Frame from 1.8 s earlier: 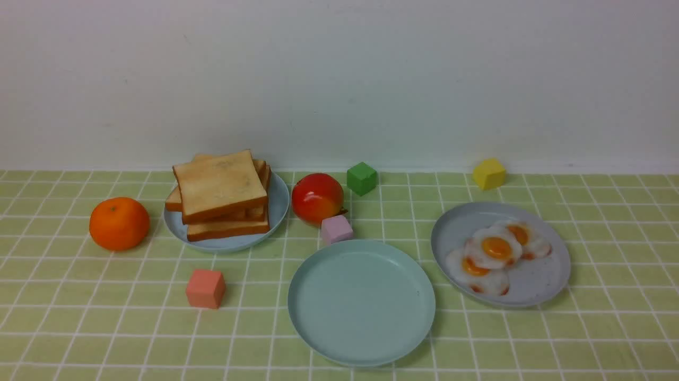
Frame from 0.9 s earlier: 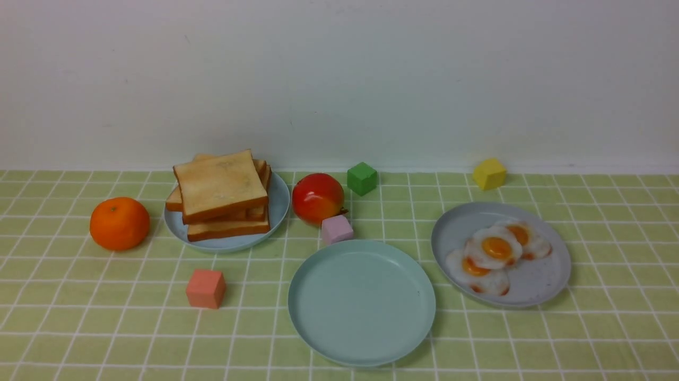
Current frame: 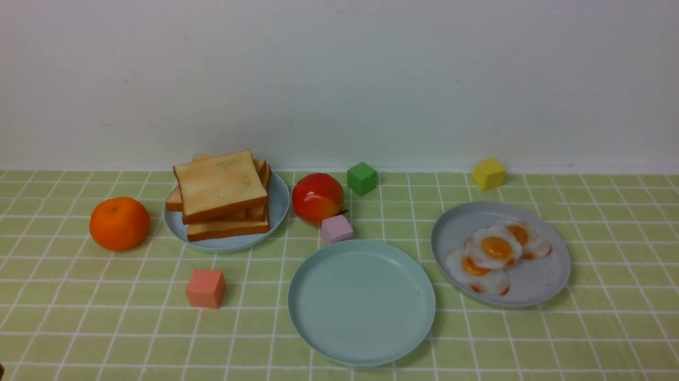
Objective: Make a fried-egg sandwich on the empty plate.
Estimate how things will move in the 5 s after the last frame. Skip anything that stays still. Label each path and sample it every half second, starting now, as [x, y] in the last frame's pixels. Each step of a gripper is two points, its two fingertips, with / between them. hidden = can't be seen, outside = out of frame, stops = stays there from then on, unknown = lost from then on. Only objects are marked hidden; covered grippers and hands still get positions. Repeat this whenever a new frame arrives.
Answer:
toast slice: [220, 186] [220, 186] [220, 186] [220, 186] [220, 186] [220, 186] [220, 186] [229, 185] [298, 235] [359, 286] [366, 304]
robot's left gripper: outside outside outside [44, 209]/[61, 194] [146, 209]/[159, 192] [177, 226]/[193, 202] [184, 220]/[197, 196] [195, 208]/[197, 204] [279, 215]/[281, 212] [318, 303]/[322, 298] [276, 313]/[311, 279]
robot's right gripper: outside outside outside [677, 159]/outside [593, 227]/[618, 229] [588, 227]/[612, 230] [587, 224]/[611, 227] [588, 212]/[611, 215] [587, 212]/[611, 215] [590, 213]/[614, 215] [575, 186]/[621, 195]

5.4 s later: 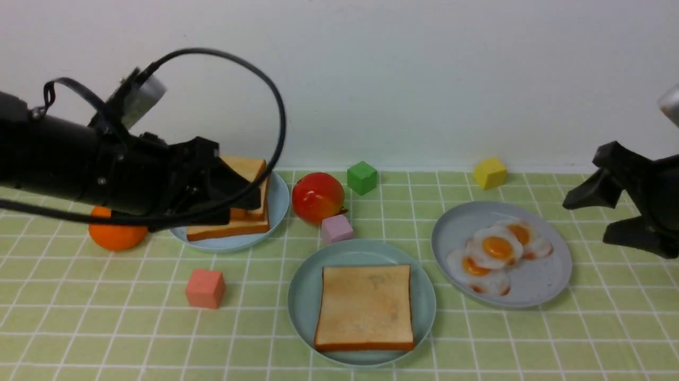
toast slice: [216, 185] hidden hidden hidden hidden [216, 185] [216, 185] [216, 185] [216, 185] [216, 185] [195, 164]
fried egg: [493, 248] [493, 248] [493, 248] [465, 245] [418, 241] [381, 259] [377, 288] [380, 294] stops
robot's left gripper: [232, 214]/[259, 200] [366, 251]/[366, 251] [377, 240]/[377, 240] [376, 240]/[376, 240] [269, 188]/[269, 188] [219, 218]/[219, 218] [204, 231]/[206, 231] [193, 236]/[196, 235] [145, 182]/[173, 170] [172, 198]/[198, 188] [161, 162]/[166, 160]
robot's right gripper: [566, 203]/[604, 233] [514, 200]/[534, 235] [501, 235]/[517, 267] [503, 251]/[507, 261] [492, 238]/[494, 244] [378, 262]/[383, 266] [408, 300]/[446, 312] [447, 173]/[484, 161] [413, 281]/[446, 236] [416, 286]/[449, 240] [428, 283]/[463, 239]

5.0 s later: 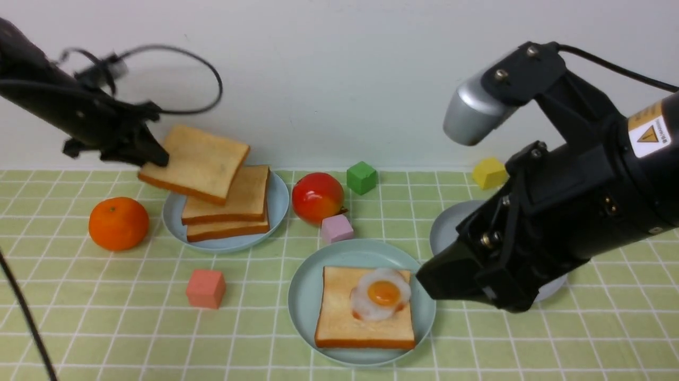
toast slice: [195, 164] [313, 211] [379, 274] [374, 281] [371, 293] stops
robot's left gripper: [161, 162]/[166, 160] [296, 207]/[299, 208] [352, 275]/[358, 272] [338, 282]/[344, 279] [302, 320]/[337, 309] [264, 282]/[308, 275] outside outside [80, 379]/[80, 379] outside outside
robot's right gripper: [428, 283]/[463, 239] [519, 320]/[564, 281] [529, 270]/[587, 245] [517, 260]/[575, 236] [546, 267]/[578, 253] [626, 256]/[626, 256] outside outside stops

